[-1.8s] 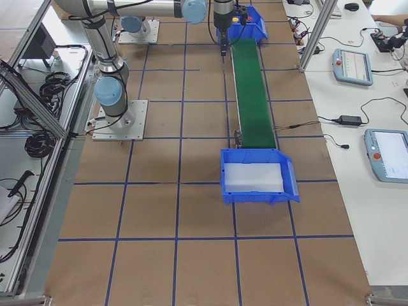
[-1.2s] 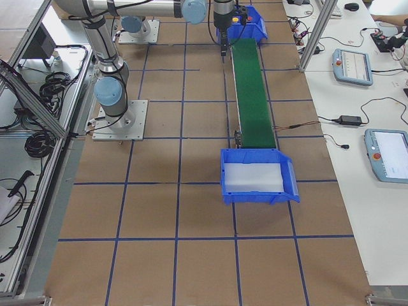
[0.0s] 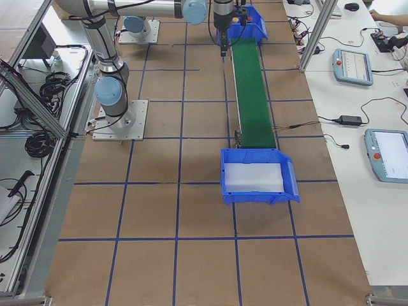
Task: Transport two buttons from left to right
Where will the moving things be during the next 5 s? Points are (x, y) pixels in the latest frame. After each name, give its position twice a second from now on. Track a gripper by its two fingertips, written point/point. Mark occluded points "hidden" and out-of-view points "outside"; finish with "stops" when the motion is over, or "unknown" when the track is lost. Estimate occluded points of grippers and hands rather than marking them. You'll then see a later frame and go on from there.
red push button: (249, 21) (249, 21) (249, 21) (249, 21) (249, 21) (249, 21) (248, 16) (247, 11) (247, 15) (248, 25) (249, 34)
robot's left gripper: (242, 2)/(242, 10) (249, 8)/(249, 15) (250, 11)/(250, 19) (251, 13)/(251, 20) (250, 14)/(250, 22) (249, 16)/(250, 23) (250, 19)/(250, 22) (251, 8)/(252, 11) outside (246, 11)/(248, 14) (250, 28)/(251, 31)

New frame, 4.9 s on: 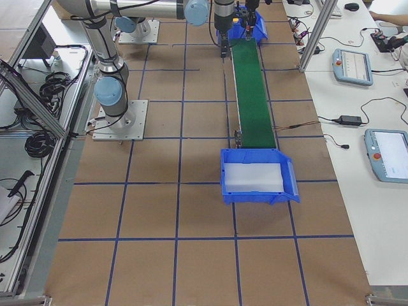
red push button: (249, 34) (249, 37) (249, 39) (249, 41) (249, 41) (249, 42) (249, 43) (249, 44) (249, 46) stops
robot's left gripper: (250, 27)/(251, 31) (251, 30)/(252, 33) (250, 32)/(252, 35) (250, 32)/(251, 36) (249, 34)/(250, 37) (250, 29)/(252, 36) (254, 17)/(257, 24) (250, 6)/(253, 13) (242, 9)/(244, 16) (239, 13)/(240, 20) (237, 15)/(238, 22)

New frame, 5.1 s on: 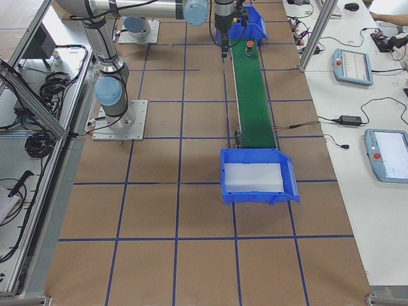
red push button: (249, 48) (249, 50) (250, 52) (250, 53) (250, 55) (251, 56) (251, 58) (251, 59) (251, 61) (252, 62) (252, 64)
yellow push button: (235, 22) hidden hidden hidden hidden hidden hidden hidden hidden (244, 29) (246, 36)
robot's left gripper: (237, 15)/(238, 22) (236, 16)/(237, 23) (235, 16)/(236, 24) (234, 16)/(235, 24) (235, 16)/(236, 23) (236, 19)/(237, 23) (239, 10)/(239, 14) outside (239, 6)/(240, 10) (244, 25)/(245, 29) (248, 29)/(248, 34)

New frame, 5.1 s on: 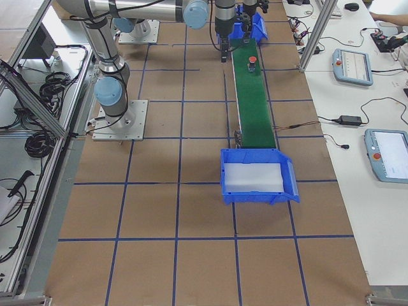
red push button: (252, 64) (252, 66) (253, 67) (253, 69) (253, 71) (253, 72) (254, 74) (254, 76) (254, 78) (255, 80) (255, 82)
robot's left gripper: (248, 29)/(248, 34) (248, 29)/(249, 34) (249, 22)/(250, 32) (244, 2)/(245, 12) outside outside stops
robot's right gripper: (222, 50)/(223, 62) (223, 50)/(224, 62) (226, 47)/(226, 60) (227, 45)/(225, 58) (230, 44)/(230, 57) (239, 52)/(239, 66) (235, 67)/(239, 82) (245, 90)/(254, 104) (248, 102)/(260, 115) (249, 106)/(265, 115) (252, 108)/(270, 115)

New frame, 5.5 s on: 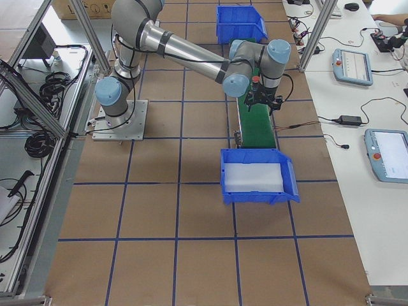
red push button: (255, 84) (255, 85) (256, 87) (256, 89) hidden hidden hidden hidden hidden (258, 102) (259, 104)

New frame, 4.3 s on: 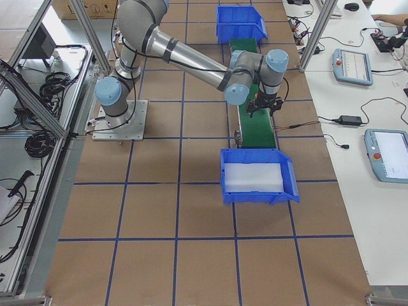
red push button: (258, 101) (259, 103) (259, 105) (259, 107) (259, 109) (260, 111) (261, 113) (261, 116) (261, 119) (262, 120) (263, 123)
robot's right gripper: (252, 116)/(270, 115) (252, 116)/(270, 115) (251, 115)/(270, 114) (251, 114)/(270, 113) (251, 112)/(269, 112) (251, 110)/(269, 111) (251, 111)/(269, 111) (253, 114)/(271, 114) (254, 119)/(272, 118) (254, 123)/(271, 123) (256, 126)/(266, 126)

